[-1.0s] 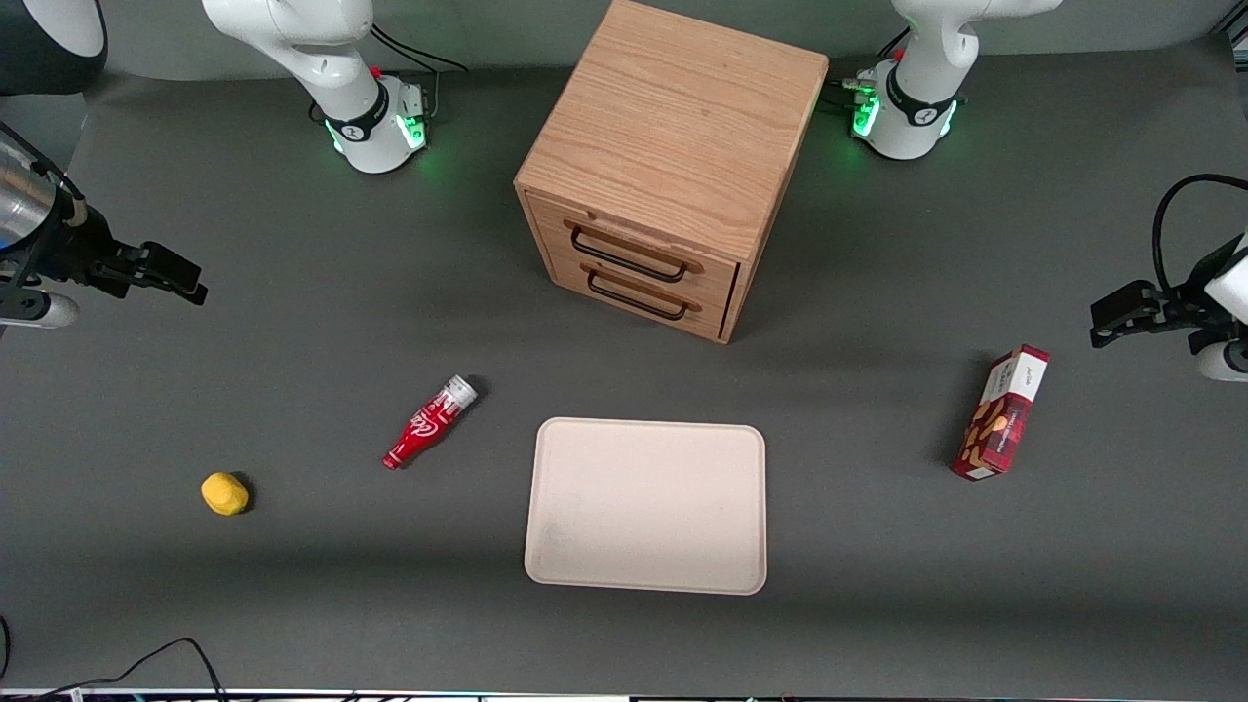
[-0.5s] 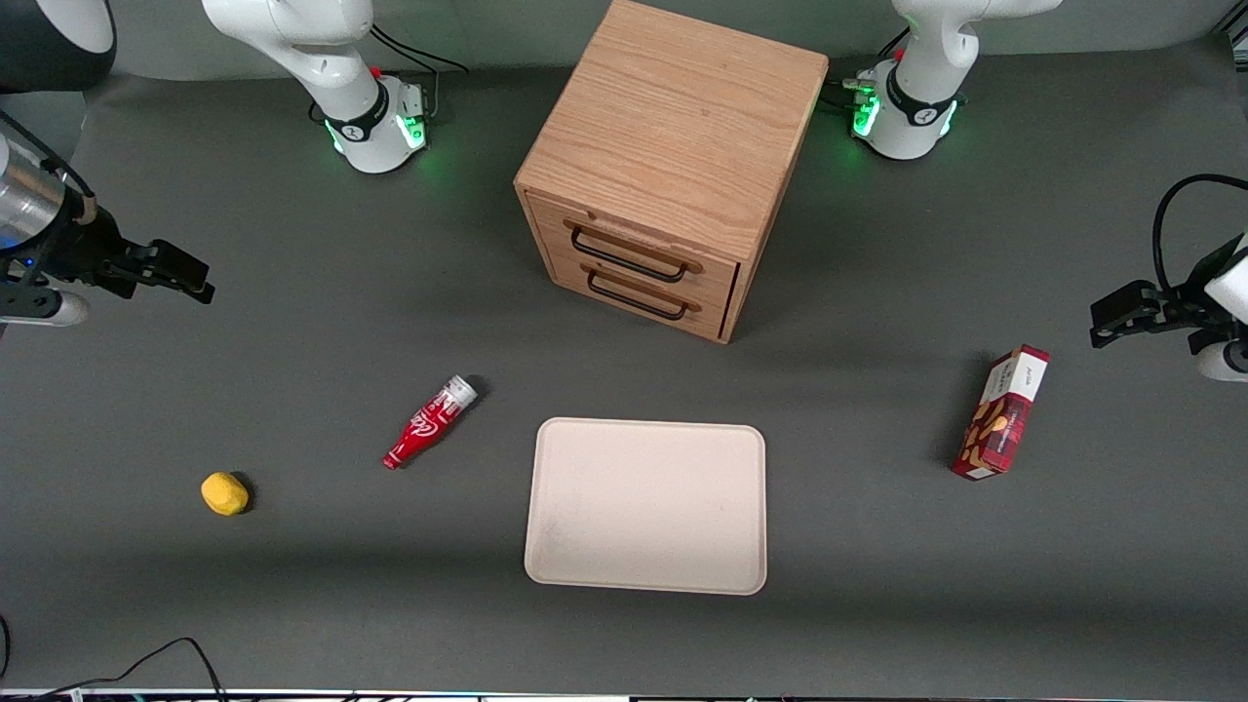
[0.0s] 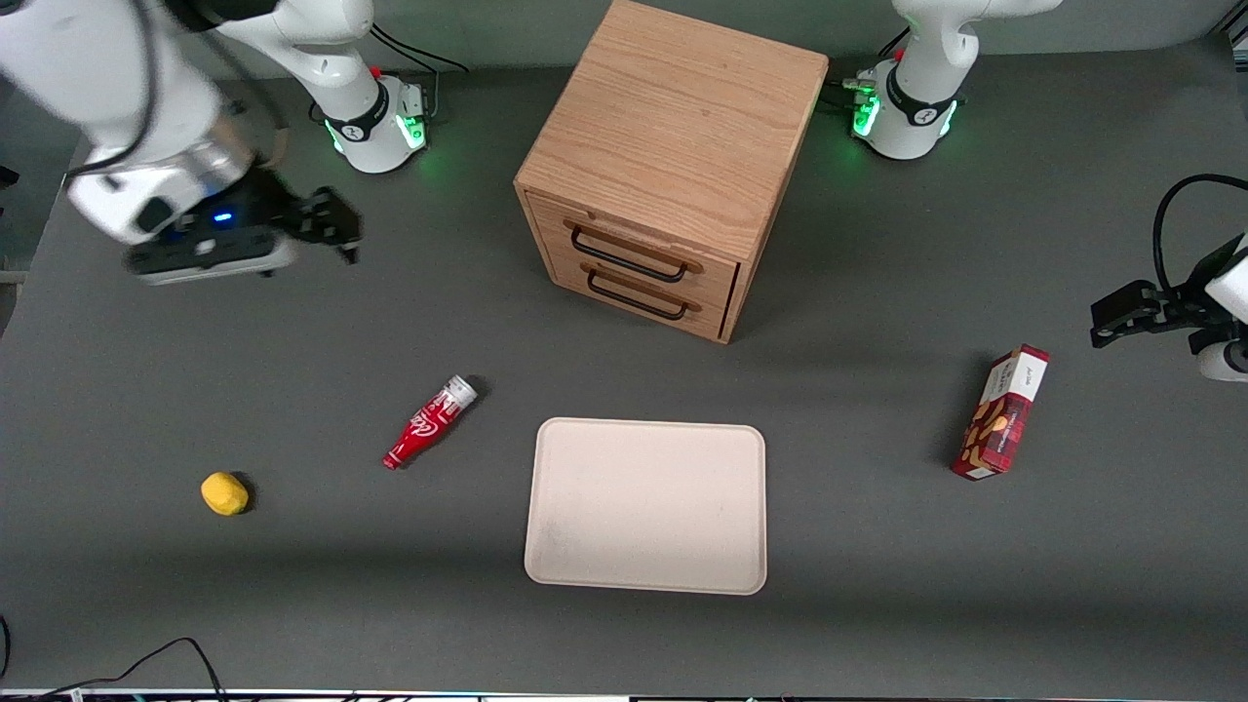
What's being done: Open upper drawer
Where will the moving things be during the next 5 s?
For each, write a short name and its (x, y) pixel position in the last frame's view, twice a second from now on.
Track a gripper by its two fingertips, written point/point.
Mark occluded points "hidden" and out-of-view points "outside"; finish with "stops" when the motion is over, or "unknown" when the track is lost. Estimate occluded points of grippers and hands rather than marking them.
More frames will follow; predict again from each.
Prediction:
upper wooden drawer with black handle: (663, 183) (663, 183) (663, 183) (663, 183) (663, 184) (662, 185) (661, 187) (661, 187) (651, 209) (634, 244) (614, 284)
gripper: (285, 267)/(362, 255) (452, 246)/(520, 216) (531, 257)/(586, 213) (560, 287)/(607, 243) (579, 306)/(623, 261) (579, 310)/(623, 267) (579, 313)/(621, 269) (565, 304)/(606, 258) (574, 336)/(613, 289) (538, 380)/(578, 332) (510, 421)/(552, 372)

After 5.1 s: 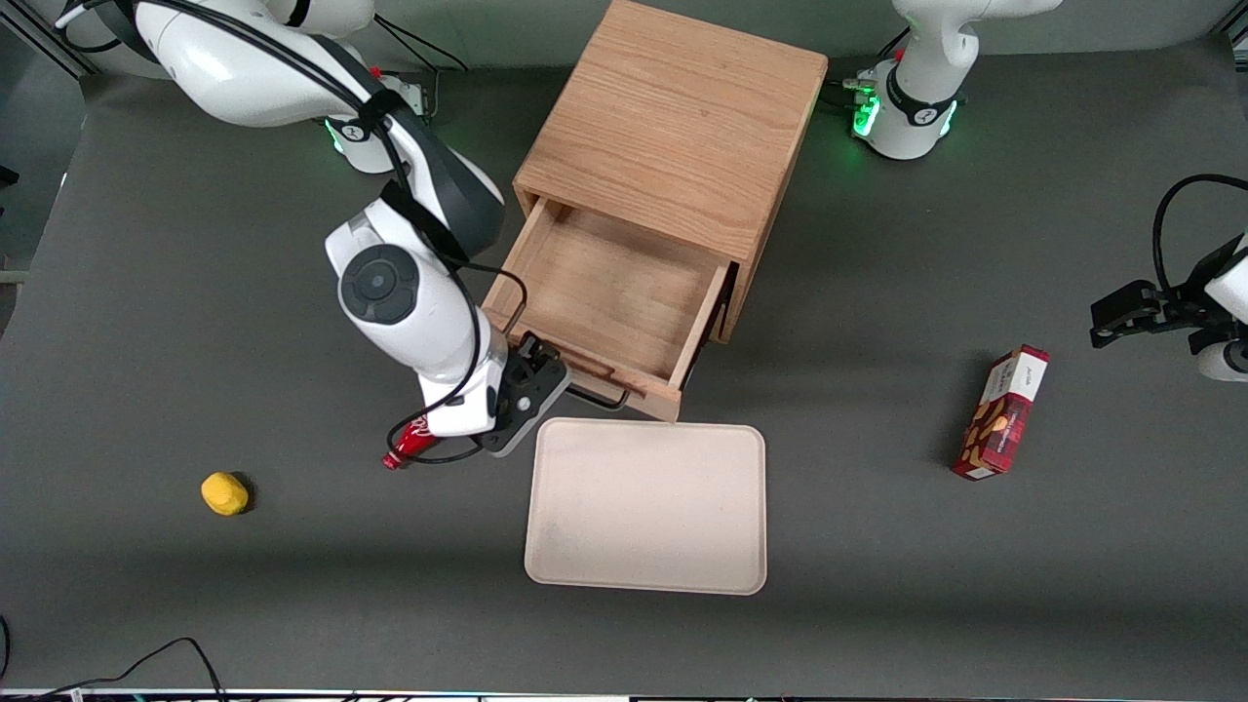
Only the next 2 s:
upper wooden drawer with black handle: (612, 289) (595, 321) stops
gripper: (506, 427)/(549, 378) (484, 463)/(529, 416) (489, 467)/(536, 421) (430, 460)/(485, 413) (234, 365)/(303, 346)

